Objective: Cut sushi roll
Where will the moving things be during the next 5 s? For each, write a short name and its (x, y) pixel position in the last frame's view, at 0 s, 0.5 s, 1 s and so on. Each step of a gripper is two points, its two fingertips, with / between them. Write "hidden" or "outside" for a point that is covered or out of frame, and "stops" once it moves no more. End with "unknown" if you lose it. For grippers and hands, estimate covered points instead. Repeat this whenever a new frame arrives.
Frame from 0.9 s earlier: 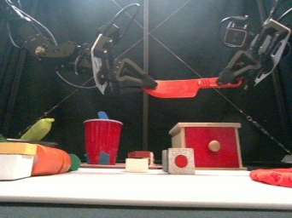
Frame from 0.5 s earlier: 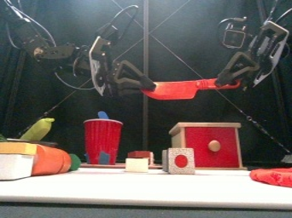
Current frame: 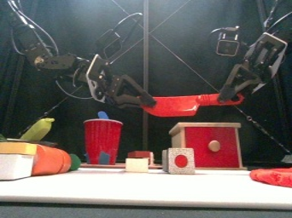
red toy knife: (189, 105) (188, 123) (187, 135) (188, 140) (188, 145) (188, 151) (186, 154) (188, 143) (190, 148) (192, 153) (194, 153)
toy sushi roll with red dot: (179, 161) (179, 161) (179, 161) (179, 161) (180, 161) (180, 161) (181, 161) (183, 161) (184, 161) stops
red and white toy nigiri: (139, 162) (139, 162) (139, 162) (139, 162) (137, 162) (126, 161) (119, 161) (119, 162) (117, 161) (116, 161) (115, 161)
left gripper: (155, 104)/(152, 105) (154, 123)/(152, 123) (154, 135)/(151, 135) (152, 139)/(149, 139) (150, 144)/(148, 144) (149, 151)/(147, 151) (147, 154)/(144, 154) (150, 149)/(146, 149) (150, 153)/(146, 153) stops
right gripper: (220, 100)/(219, 98) (220, 118)/(219, 115) (220, 132)/(219, 130) (221, 139)/(219, 137) (221, 143)/(220, 141) (222, 151)/(220, 149) (221, 154)/(220, 151) (224, 134)/(223, 132) (229, 142)/(227, 139) (233, 149)/(231, 146) (238, 150)/(235, 147)

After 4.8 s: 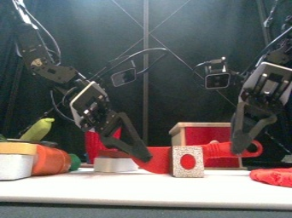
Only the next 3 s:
red toy knife: (193, 156) (196, 147) (198, 139) (200, 130) (203, 130) (201, 158) (198, 142)
left gripper: (150, 159)/(146, 158) (151, 150)/(147, 149) (152, 140)/(148, 140) (153, 131)/(149, 131) (152, 130)/(149, 130) (146, 158)/(143, 157) (143, 145)/(140, 144)
right gripper: (236, 153)/(233, 150) (240, 145)/(237, 142) (244, 137)/(241, 134) (248, 128)/(245, 126) (253, 130)/(249, 127) (251, 159)/(248, 156) (250, 139)/(246, 136)

